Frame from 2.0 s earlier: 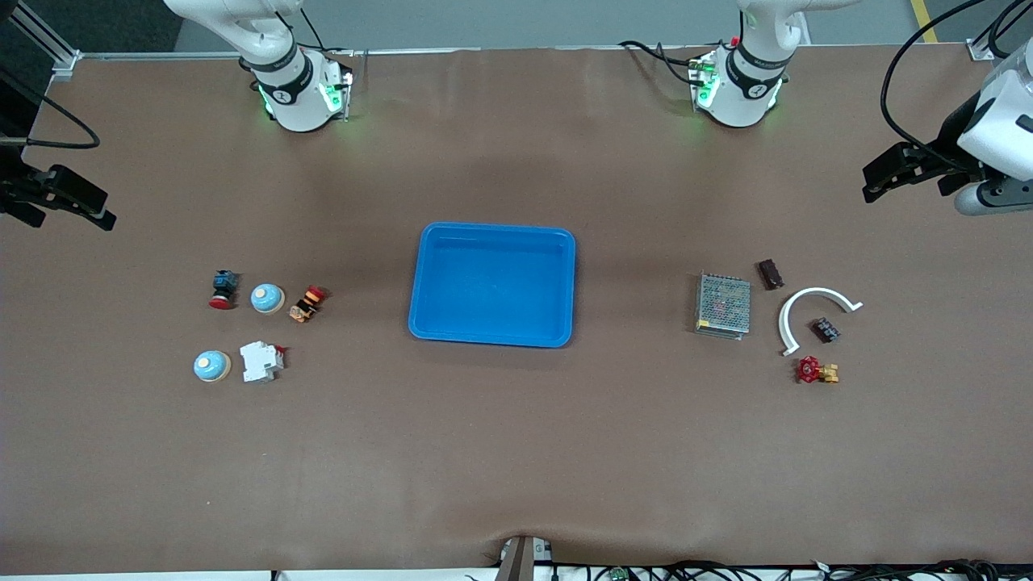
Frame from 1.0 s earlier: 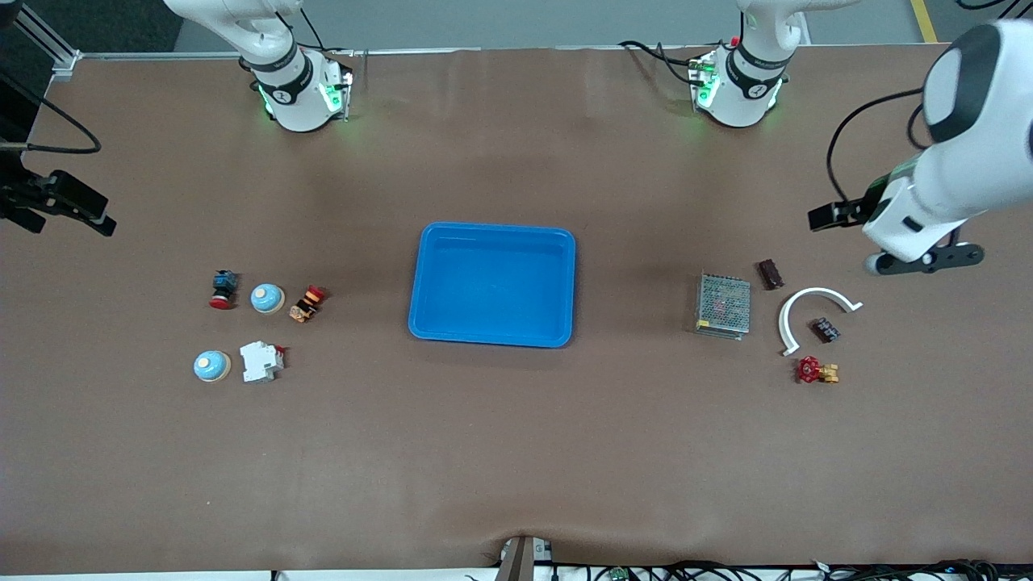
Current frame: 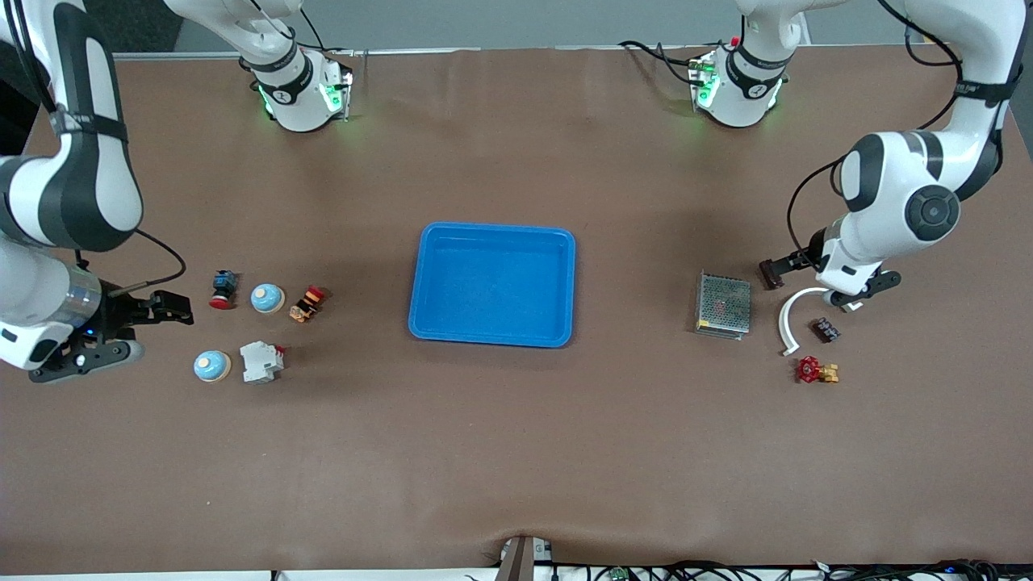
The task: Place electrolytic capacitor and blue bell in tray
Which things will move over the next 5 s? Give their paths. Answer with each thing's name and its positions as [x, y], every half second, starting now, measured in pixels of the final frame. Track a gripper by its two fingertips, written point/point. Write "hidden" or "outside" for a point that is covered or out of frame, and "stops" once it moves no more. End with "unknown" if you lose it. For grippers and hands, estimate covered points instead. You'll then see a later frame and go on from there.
light blue bell: [211, 366] [211, 366] [212, 366] [215, 366] [215, 366] [215, 366] [215, 366] [212, 367] [204, 369] [265, 344] [325, 318]
dark cylindrical electrolytic capacitor: [770, 274] [770, 274] [770, 274] hidden hidden hidden hidden hidden hidden hidden [539, 279]
robot's left gripper: [777, 270]/[814, 255] [758, 284]/[788, 273] [765, 284]/[776, 279] [779, 272]/[792, 268] [748, 265]/[762, 258] [670, 267]/[682, 258] [607, 276]/[617, 266] [548, 280]/[557, 270] [538, 283]/[546, 272] [535, 290]/[550, 271] [547, 312]/[574, 278]
robot's right gripper: [136, 336]/[190, 320] [159, 364]/[207, 342] [163, 384]/[199, 349] [185, 384]/[215, 348] [190, 385]/[219, 349] [195, 384]/[224, 349] [196, 383]/[223, 350] [200, 381]/[221, 356] [183, 383]/[205, 357] [214, 354]/[243, 335] [296, 320]/[330, 310]

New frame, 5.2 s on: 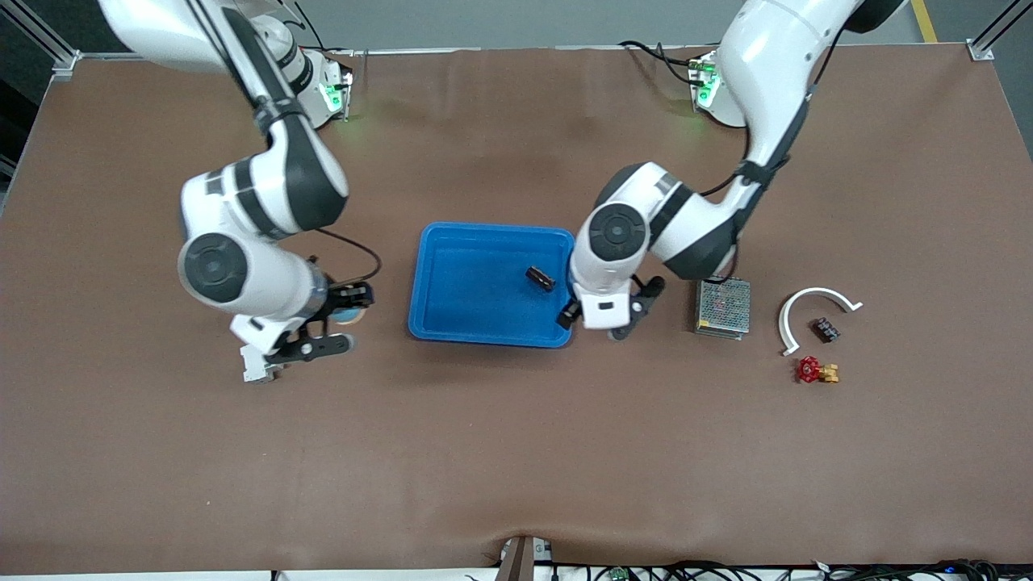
light blue bell: [345, 310] [399, 300] hidden hidden hidden hidden hidden hidden [460, 265] stops
robot's left gripper: [569, 317]/[597, 282] [669, 334]/[703, 299] [775, 349]/[809, 316] [822, 342]/[857, 314] [832, 338]/[857, 319] [830, 336]/[853, 318] [821, 339]/[841, 323] [824, 337]/[836, 328] [813, 340]/[825, 330] [729, 332]/[741, 322] [621, 305]/[633, 295]
robot's right gripper: [327, 309]/[362, 302] [413, 285]/[446, 285] [434, 275]/[465, 274] [441, 266]/[470, 265] [440, 266]/[469, 265] [446, 263]/[474, 262] [441, 262]/[478, 261] [441, 262]/[481, 261] [419, 263]/[461, 257] [330, 293]/[373, 277] [280, 309]/[322, 287]

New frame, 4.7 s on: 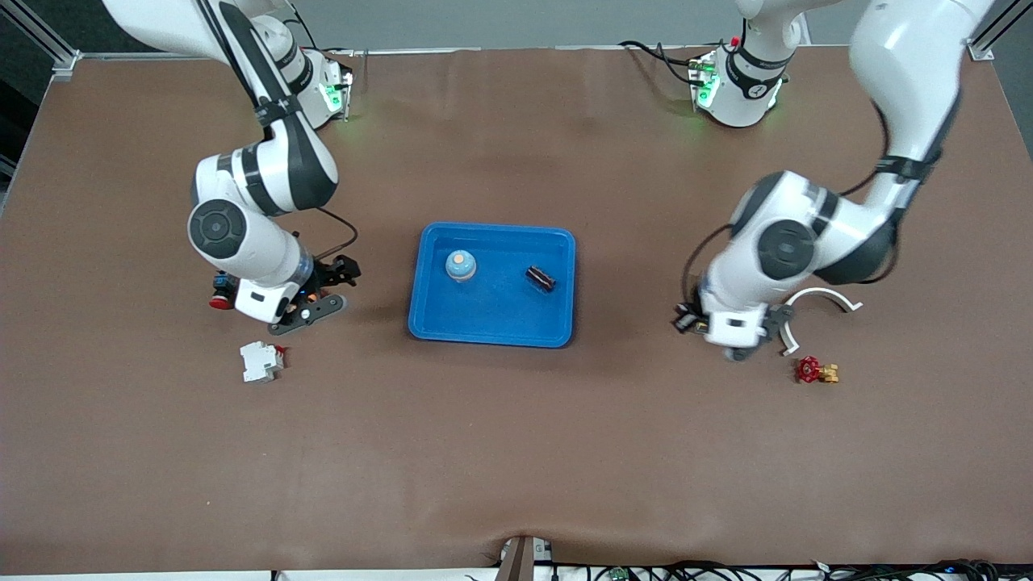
robot's left gripper: [686, 322]/[698, 311] [593, 302]/[604, 292] [544, 309]/[554, 298] [537, 319]/[545, 307] [532, 331]/[549, 306] [573, 363]/[599, 328] [663, 357]/[701, 322] [746, 333]/[794, 302] [787, 312]/[844, 287] [834, 298]/[896, 279] [861, 273]/[929, 259]
robot's right gripper: [309, 300]/[352, 281] [261, 315]/[303, 291] [219, 325]/[260, 298] [223, 328]/[260, 300] [241, 320]/[275, 293] [246, 320]/[279, 293] [247, 321]/[280, 295] [251, 319]/[275, 299] [250, 318]/[273, 300] [242, 313]/[263, 295] [230, 315]/[254, 296]

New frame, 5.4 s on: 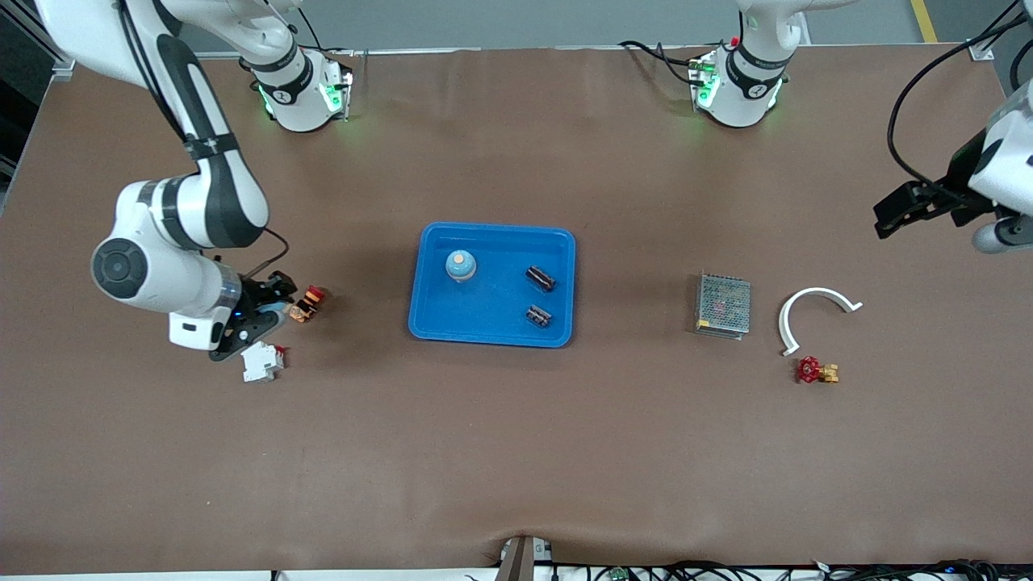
light blue bell: [273, 311] [328, 311] [382, 311] [428, 311] hidden hidden hidden hidden hidden [457, 300] [457, 300]
robot's left gripper: [881, 232]/[950, 221] [897, 208]/[965, 200] [908, 202]/[976, 194] [913, 202]/[980, 193] [911, 204]/[978, 195] [915, 205]/[982, 195] [919, 204]/[985, 195] [920, 204]/[988, 194] [917, 201]/[984, 192] [916, 194]/[984, 185] [913, 191]/[982, 183]
robot's right gripper: [266, 316]/[291, 299] [316, 311]/[345, 299] [381, 306]/[411, 301] [419, 310]/[448, 308] [441, 312]/[468, 310] [443, 314]/[472, 311] [432, 311]/[473, 306] [394, 277]/[442, 267] [332, 234]/[383, 223] [229, 231]/[286, 226] [100, 247]/[164, 245]

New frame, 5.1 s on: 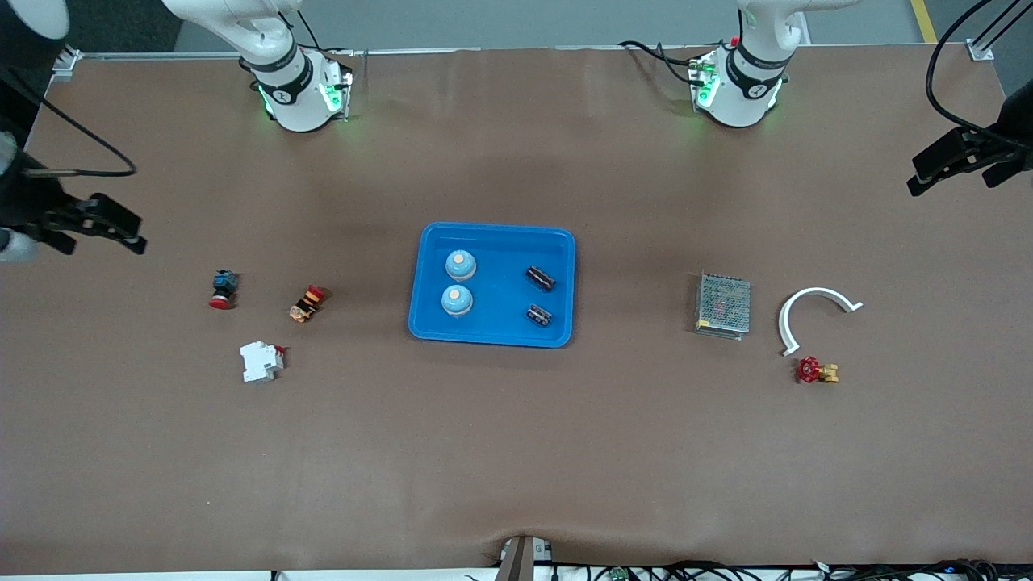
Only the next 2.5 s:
robot's right gripper: [79, 249]/[144, 249] [15, 260]/[84, 262] [33, 238]/[101, 240] [49, 207]/[115, 208] stops

